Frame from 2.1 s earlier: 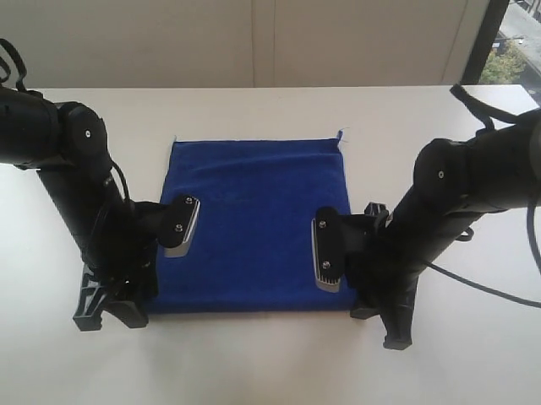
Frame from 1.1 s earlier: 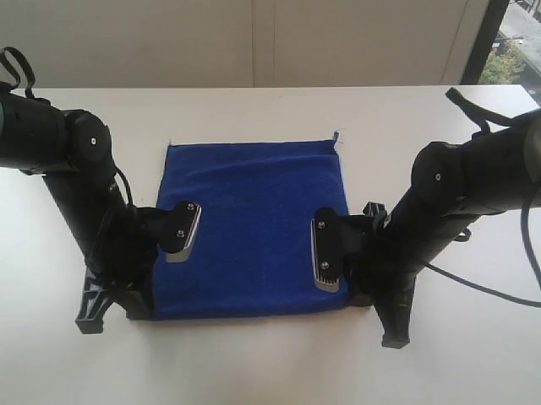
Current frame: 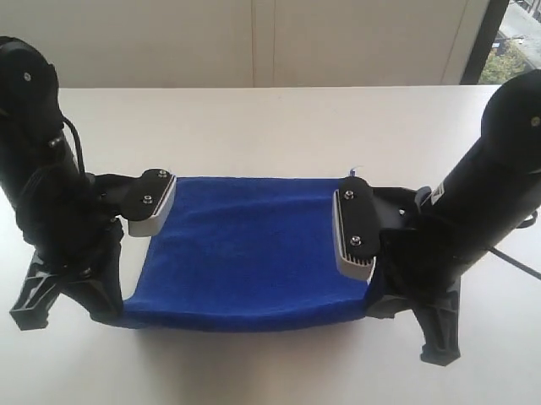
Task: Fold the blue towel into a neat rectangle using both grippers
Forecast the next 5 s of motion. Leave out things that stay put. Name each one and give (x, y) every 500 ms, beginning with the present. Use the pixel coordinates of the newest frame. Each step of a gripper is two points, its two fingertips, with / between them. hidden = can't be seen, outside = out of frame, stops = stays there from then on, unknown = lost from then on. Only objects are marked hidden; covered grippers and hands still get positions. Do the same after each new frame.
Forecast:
blue towel: (253, 253) (252, 238) (260, 213) (259, 201) (257, 206) stops
robot's left gripper: (111, 311)/(109, 315) (141, 230)/(141, 233) (170, 151)/(170, 155) (171, 144)/(172, 147) (174, 132)/(178, 151) (172, 131)/(182, 147) (161, 121)/(163, 121) (181, 180)/(184, 179) (175, 182)/(177, 182) (173, 164)/(175, 164) (185, 194)/(187, 194)
robot's right gripper: (370, 316)/(369, 311) (360, 217)/(360, 215) (355, 158)/(355, 157) (338, 140)/(338, 139) (329, 149)/(338, 123) (333, 141)/(340, 134) (351, 132)/(351, 132) (338, 193)/(338, 193) (344, 226)/(344, 226) stops

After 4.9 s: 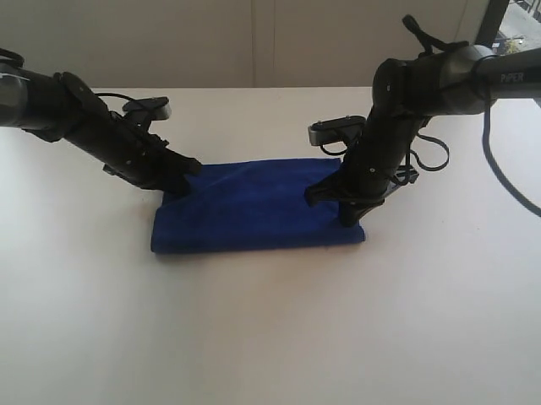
robot's left gripper: (186, 194)/(188, 194) (178, 188)/(181, 189) (169, 176)/(171, 177) (165, 202)/(167, 202) (182, 220)/(184, 220) (175, 233)/(178, 233) (174, 233)/(177, 234) stops
robot's right gripper: (344, 227)/(344, 227) (344, 227)/(344, 227) (341, 215)/(342, 215) (344, 210)/(344, 210) (338, 216)/(338, 216) (341, 238)/(341, 238) (342, 244)/(342, 244) (344, 241)/(344, 241) (343, 233)/(343, 233) (343, 234)/(344, 234) (345, 238)/(345, 238)

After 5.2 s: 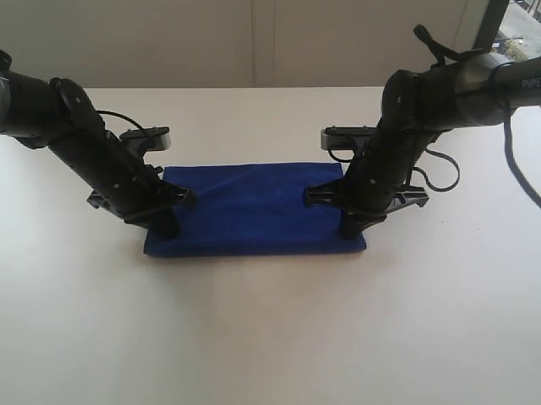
robot's left gripper: (172, 237)/(174, 237) (168, 190)/(171, 190) outside outside outside stops
robot's right gripper: (344, 237)/(345, 237) (346, 188)/(346, 188) (457, 150)/(458, 150) outside outside outside outside outside outside stops

